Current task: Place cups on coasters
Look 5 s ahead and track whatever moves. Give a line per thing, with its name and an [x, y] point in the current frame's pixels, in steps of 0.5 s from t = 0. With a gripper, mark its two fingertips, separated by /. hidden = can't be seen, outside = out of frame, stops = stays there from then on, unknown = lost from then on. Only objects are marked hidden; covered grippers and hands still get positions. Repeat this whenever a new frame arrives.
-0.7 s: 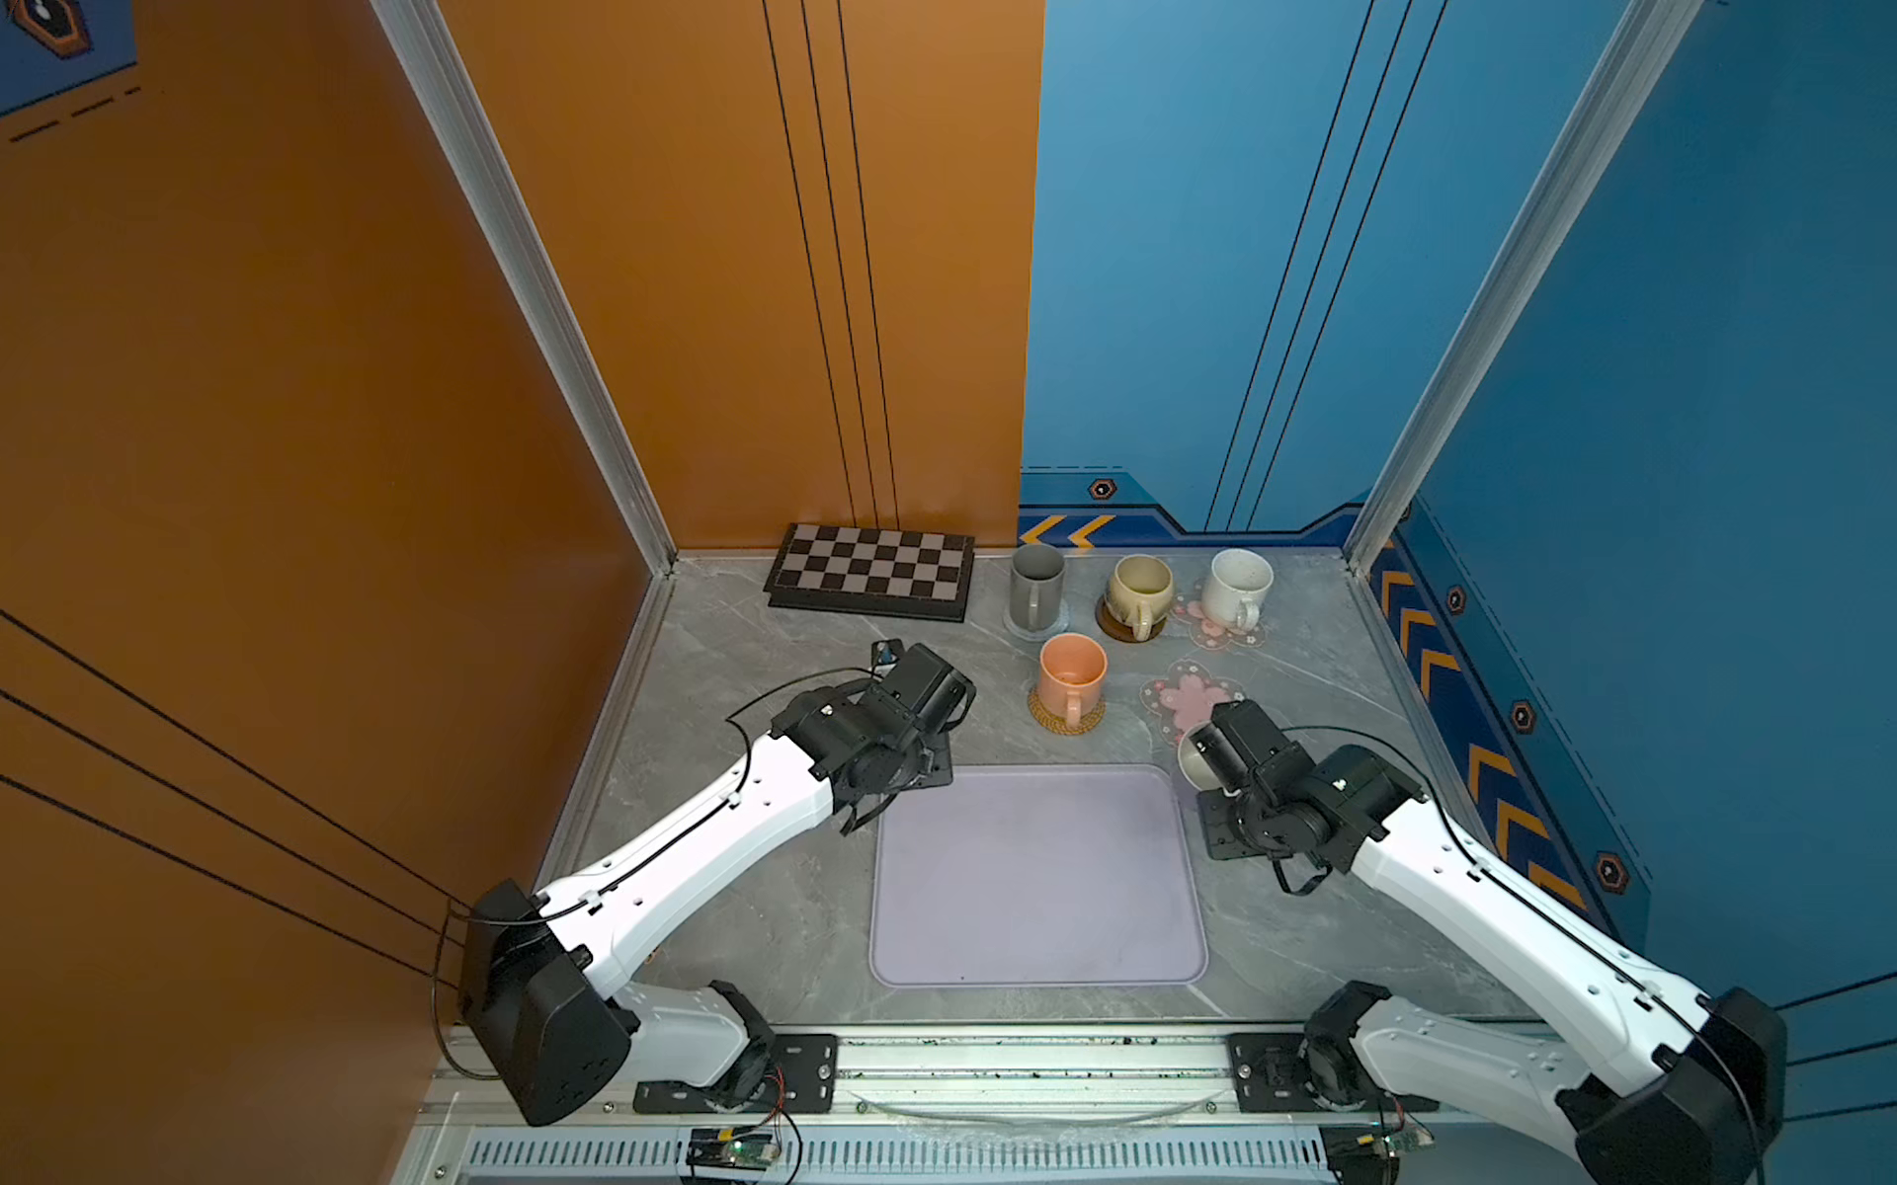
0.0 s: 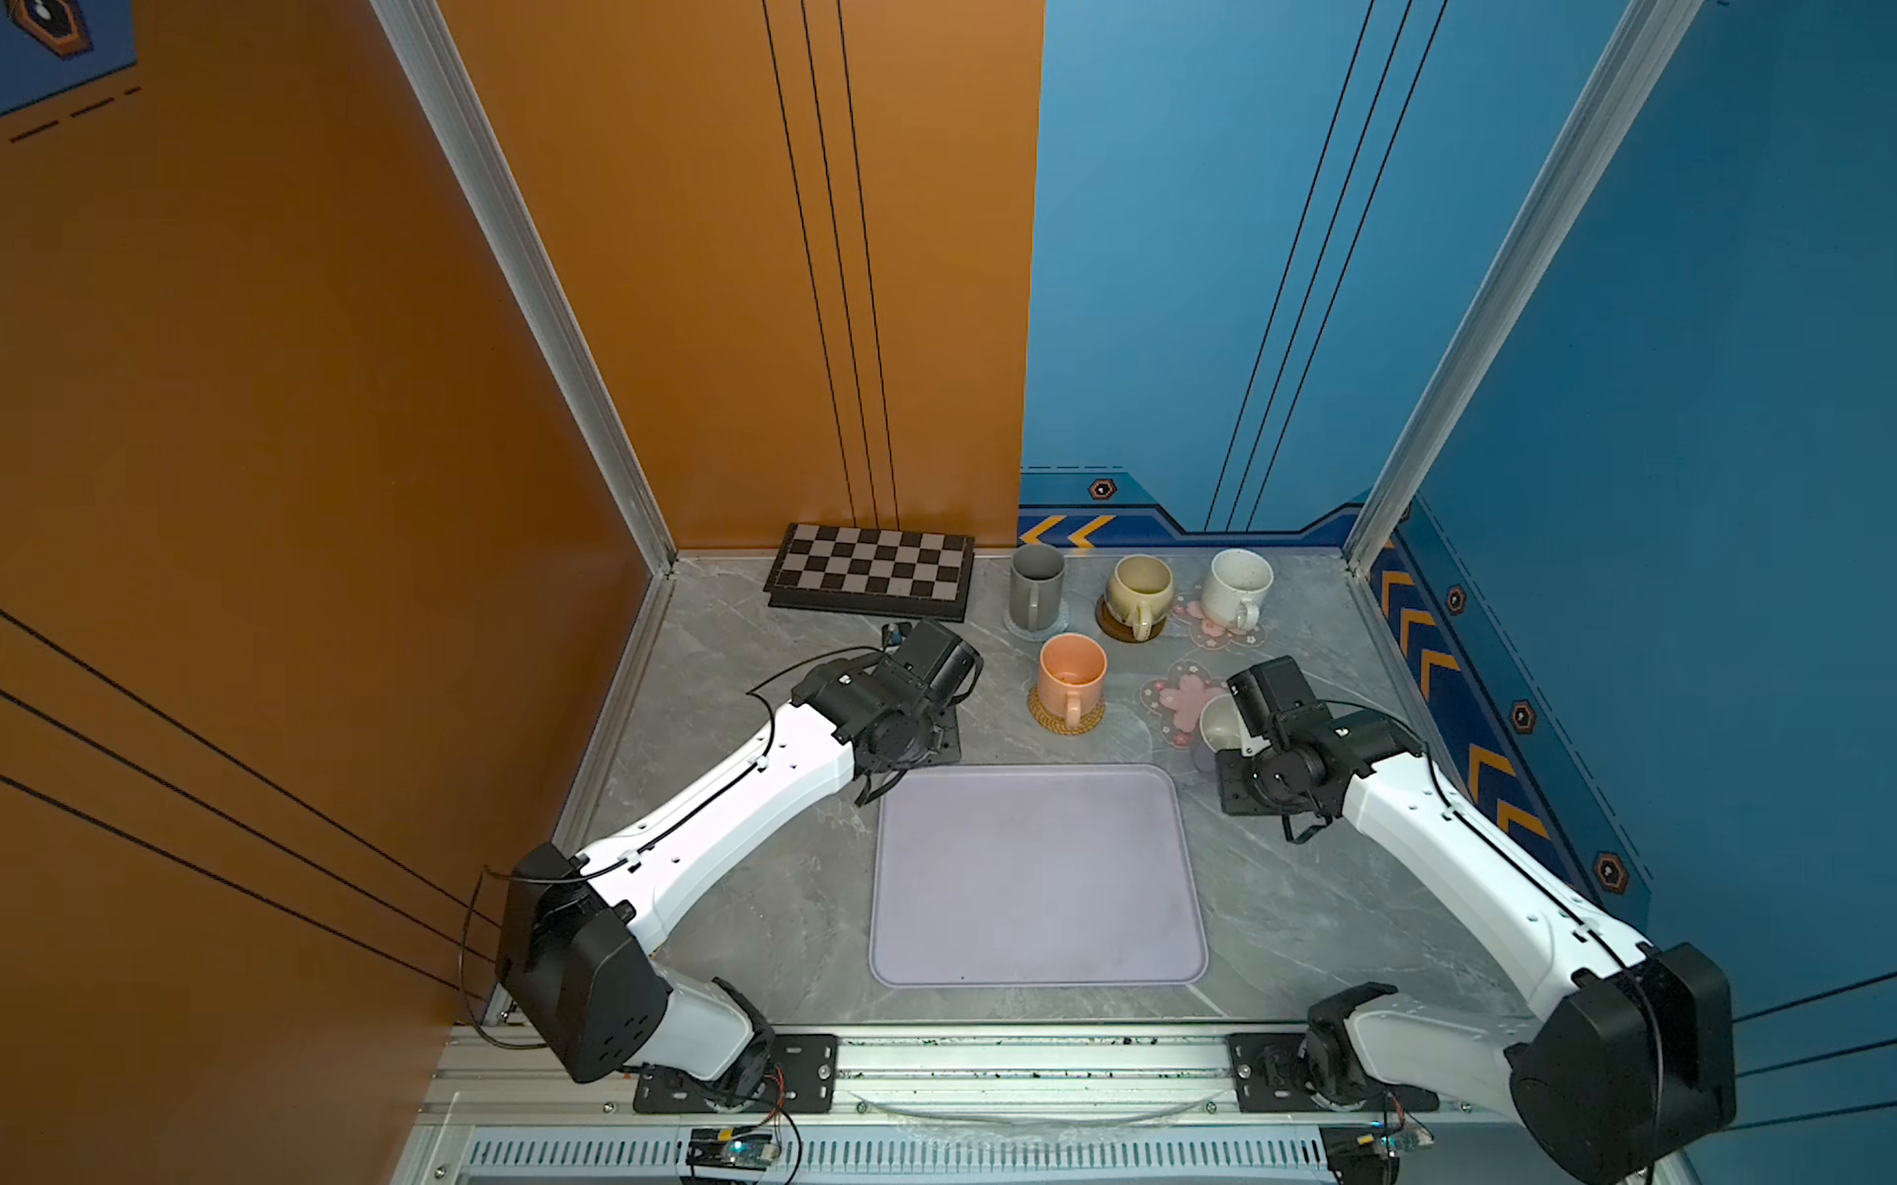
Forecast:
lavender mug with white interior: [1227, 735] [1227, 716] [1227, 698] [1224, 685] [1218, 681] stops
robot's right gripper: [1236, 790]/[1247, 790] [1232, 765]/[1243, 766] [1239, 744]/[1249, 745] [1228, 728]/[1238, 729] [1220, 725]/[1230, 726] [1217, 724]/[1227, 725] [1213, 728]/[1223, 729] [1211, 722]/[1221, 723] [1209, 722]/[1218, 723] stops

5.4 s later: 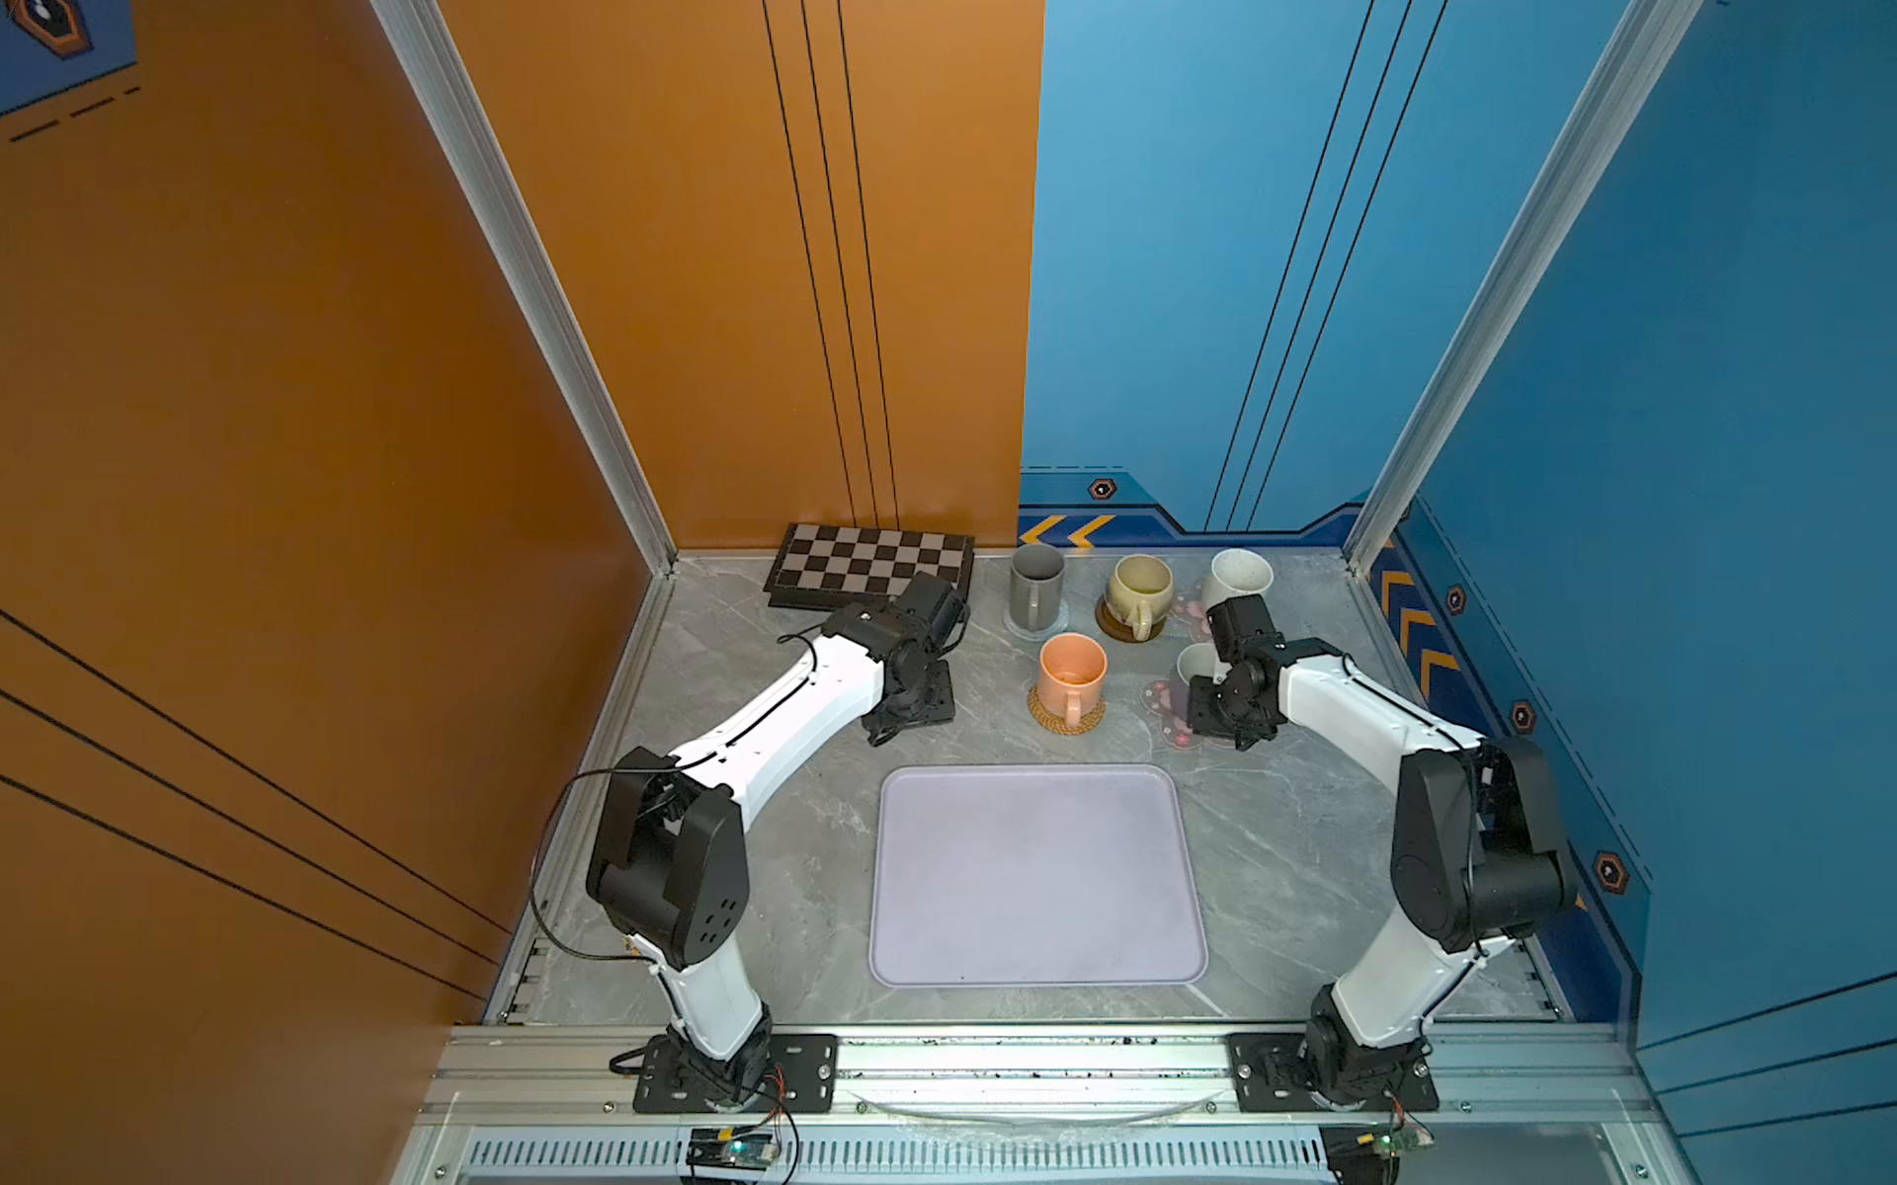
robot's left gripper: [898, 717]/[935, 711] [885, 709]/[923, 706] [814, 700]/[861, 700] [731, 724]/[786, 723] [690, 738]/[755, 725] [679, 724]/[753, 704] [701, 722]/[772, 709] [717, 711]/[789, 701] [731, 709]/[802, 702] stops
robot's right gripper: [1198, 722]/[1221, 726] [1228, 692]/[1259, 698] [1303, 665]/[1348, 678] [1297, 699]/[1350, 717] [1279, 692]/[1338, 711] [1263, 696]/[1338, 718] [1263, 696]/[1342, 714] [1254, 709]/[1329, 726] [1251, 711]/[1325, 727] [1239, 704]/[1312, 716] [1238, 702]/[1310, 714]

